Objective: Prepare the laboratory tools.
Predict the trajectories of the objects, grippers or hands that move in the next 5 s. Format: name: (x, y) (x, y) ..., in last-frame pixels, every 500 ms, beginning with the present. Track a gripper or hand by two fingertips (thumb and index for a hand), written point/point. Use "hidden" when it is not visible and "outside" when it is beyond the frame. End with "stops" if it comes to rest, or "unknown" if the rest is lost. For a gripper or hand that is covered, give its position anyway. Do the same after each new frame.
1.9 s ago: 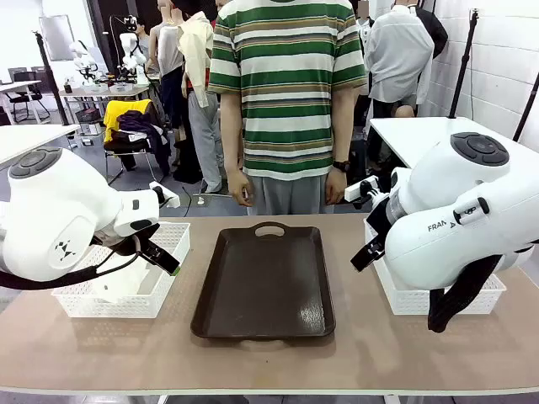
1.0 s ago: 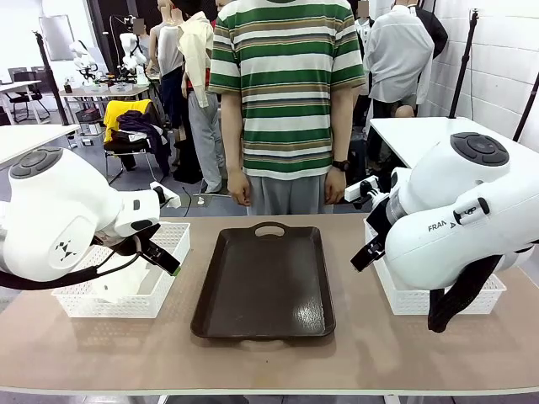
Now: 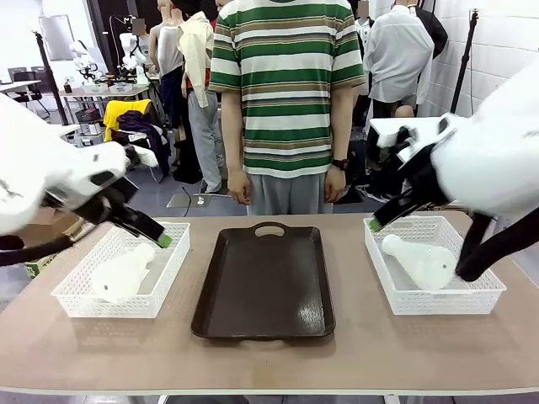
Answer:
hand on the left: (248, 199)/(248, 205) (248, 199)/(247, 205) (247, 199)/(246, 205) (247, 199)/(246, 205) (246, 199)/(245, 205) (246, 199)/(245, 205) (239, 196)/(239, 203) (222, 197)/(221, 204) (215, 200)/(215, 207) (220, 201)/(220, 209) (232, 200)/(232, 207)
hand on the right: (325, 197)/(326, 203) (325, 197)/(326, 202) (324, 196)/(325, 202) (330, 196)/(330, 202) (339, 196)/(340, 203) (348, 196)/(349, 204) (362, 183)/(377, 191) (359, 180)/(382, 188) (350, 182)/(374, 190) (351, 183)/(374, 192) (357, 184)/(378, 194)
robot's left gripper: (170, 246)/(144, 234) (128, 212)/(109, 208) (117, 212)/(100, 211) stops
robot's right gripper: (402, 214)/(372, 228) (455, 202)/(430, 209) (482, 201)/(455, 204) (475, 206)/(450, 210) stops

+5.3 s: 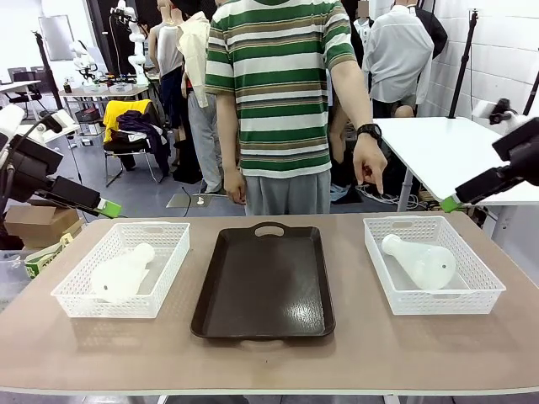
hand on the right: (360, 183)/(382, 194) (360, 183)/(382, 194) (342, 190)/(346, 199) (332, 193)/(333, 199) (331, 197)/(333, 203) stops
robot's right gripper: (471, 200)/(445, 206) (445, 187)/(418, 199) (428, 206)/(408, 219) (422, 219)/(402, 231) (419, 223)/(399, 235) (414, 230)/(394, 241) (410, 234)/(390, 246) (407, 238)/(387, 249) (406, 245)/(389, 254) (405, 247)/(393, 254) (406, 248)/(394, 254)

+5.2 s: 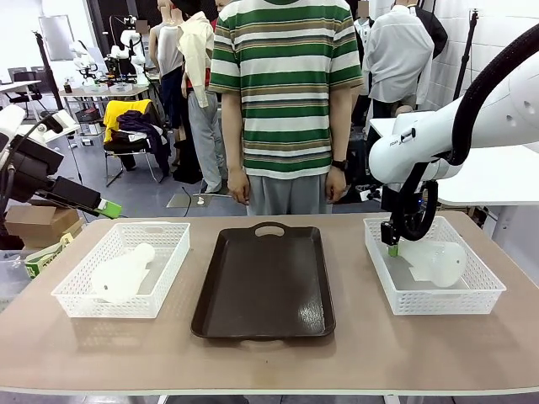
translucent plastic conical flask: (432, 260) (432, 260) (432, 260) (432, 260) (432, 260) (432, 260) (432, 260) (434, 259) (445, 242) (421, 202) (378, 205)
hand on the left: (248, 199)/(247, 205) (247, 199)/(246, 205) (242, 195)/(240, 205) (236, 191)/(232, 205) (231, 186)/(225, 205) (230, 185)/(225, 203) (229, 185)/(224, 202) (235, 183)/(230, 201) (240, 180)/(232, 198) (239, 179)/(231, 196) (244, 148)/(234, 153)
hand on the right: (327, 197)/(328, 203) (326, 197)/(328, 203) (323, 196)/(325, 202) (320, 194)/(321, 201) (317, 193)/(318, 199) (315, 193)/(315, 200) (313, 193)/(313, 200) (320, 192)/(319, 199) (325, 193)/(325, 200) stops
robot's right gripper: (406, 248)/(394, 254) (406, 248)/(394, 254) (406, 248)/(394, 254) (406, 248)/(394, 254) (406, 248)/(394, 254) (406, 248)/(394, 254) (406, 248)/(394, 254) (407, 247)/(394, 254) (420, 228)/(406, 233) (395, 179)/(380, 186) (322, 190)/(310, 199)

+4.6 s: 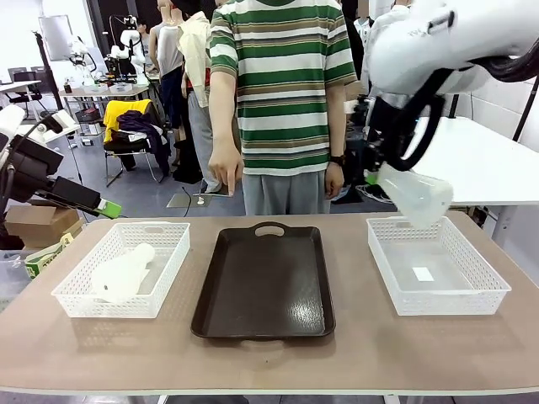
translucent plastic conical flask: (414, 194) (369, 208) (324, 223) stops
hand on the left: (238, 178)/(231, 196) (245, 141)/(235, 142) (252, 103)/(238, 88) (246, 104)/(233, 91) (240, 105)/(227, 94) (239, 104)/(226, 95) (246, 101)/(229, 95) (250, 100)/(232, 95) (251, 101)/(234, 102) (250, 104)/(237, 121) (250, 108)/(240, 141)
hand on the right: (326, 193)/(326, 199) (326, 192)/(325, 199) (325, 192)/(324, 199) (320, 192)/(319, 198) (315, 191)/(315, 198) (316, 191)/(316, 198) (326, 192)/(327, 199) (331, 194)/(331, 200) stops
robot's right gripper: (381, 174)/(366, 182) (313, 197)/(301, 205) (298, 207)/(286, 216) stops

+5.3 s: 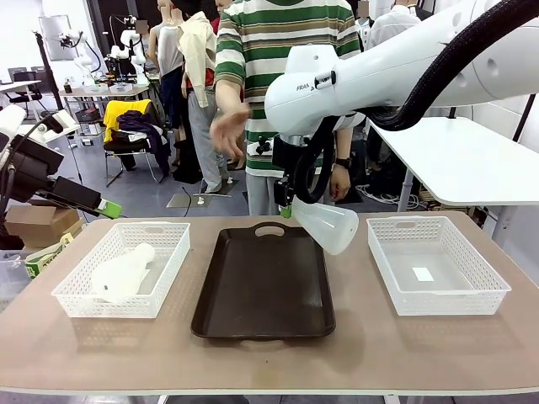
translucent plastic conical flask: (323, 225) (323, 225) (323, 225) (323, 225) (323, 225) (312, 216) (301, 207) (285, 201) (262, 202) (250, 211) (253, 226)
hand on the left: (249, 110)/(242, 152) (257, 116)/(249, 132) (265, 121)/(257, 112) (267, 127)/(262, 104) (265, 132)/(264, 104) (265, 130)/(263, 104) (265, 127)/(262, 105) (261, 136)/(258, 121) (253, 162)/(250, 161) (248, 183)/(246, 190) (249, 191)/(247, 198)
hand on the right: (332, 195)/(333, 202) (328, 194)/(328, 201) (325, 192)/(324, 199) (317, 192)/(317, 198) (307, 191)/(307, 198) (315, 192)/(315, 199) (323, 193)/(323, 200) (328, 194)/(328, 201) stops
robot's right gripper: (298, 207)/(286, 216) (298, 207)/(286, 216) (298, 207)/(286, 216) (298, 207)/(286, 216) (298, 207)/(286, 216) (298, 207)/(286, 216) (284, 198)/(274, 207) (245, 172)/(241, 183) (224, 170)/(226, 183) (236, 178)/(238, 191) (241, 197)/(242, 208)

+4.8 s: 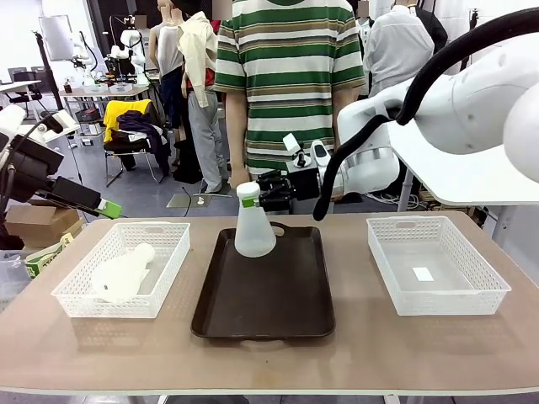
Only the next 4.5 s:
translucent plastic conical flask: (253, 223) (253, 231) (258, 234) stops
robot's right gripper: (242, 191)/(242, 202) (244, 200)/(245, 211) (250, 203)/(250, 213) (255, 202)/(256, 218) (256, 207)/(258, 223) (256, 206)/(258, 223) (256, 206)/(258, 223) (276, 201)/(277, 219) (348, 183)/(343, 203) (419, 191)/(407, 209)

